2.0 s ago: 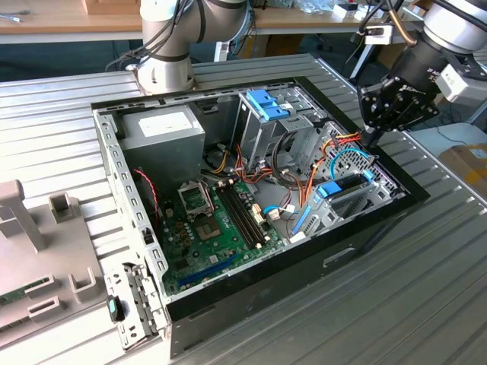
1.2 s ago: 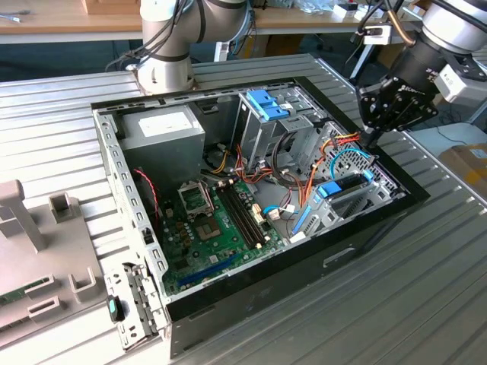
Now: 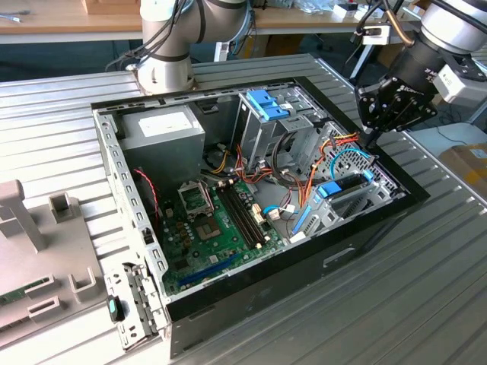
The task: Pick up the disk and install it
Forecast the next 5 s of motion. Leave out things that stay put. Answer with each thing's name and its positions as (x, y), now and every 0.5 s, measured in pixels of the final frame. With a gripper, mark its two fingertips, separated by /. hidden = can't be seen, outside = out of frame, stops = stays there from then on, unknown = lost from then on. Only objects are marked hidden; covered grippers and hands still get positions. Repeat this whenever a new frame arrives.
gripper: (365, 141)/(367, 141) (364, 141)/(367, 141) (360, 142)/(362, 143) (361, 142)/(363, 142) (368, 140)/(370, 140) (371, 139)/(374, 139) (372, 139)/(374, 139) (372, 140)/(375, 140) (372, 141)/(375, 142) (363, 145)/(366, 145) (351, 148)/(354, 149)

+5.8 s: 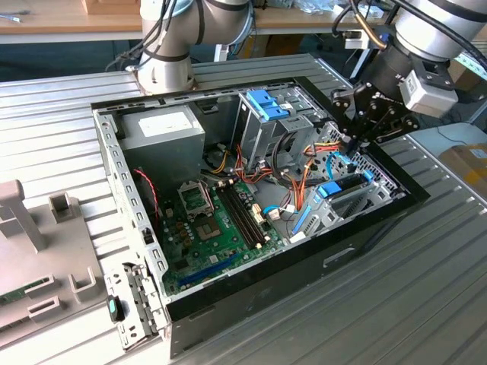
red, orange and yellow power cable: (311, 159) (318, 157) (323, 156) (323, 156) (323, 157) (322, 157) (320, 158) stops
gripper: (345, 150)/(348, 151) (352, 148)/(355, 149) (364, 145)/(366, 146) (363, 147)/(366, 148) (363, 148)/(365, 149) (359, 149)/(362, 150) (356, 152)/(359, 153) (347, 156)/(350, 157) stops

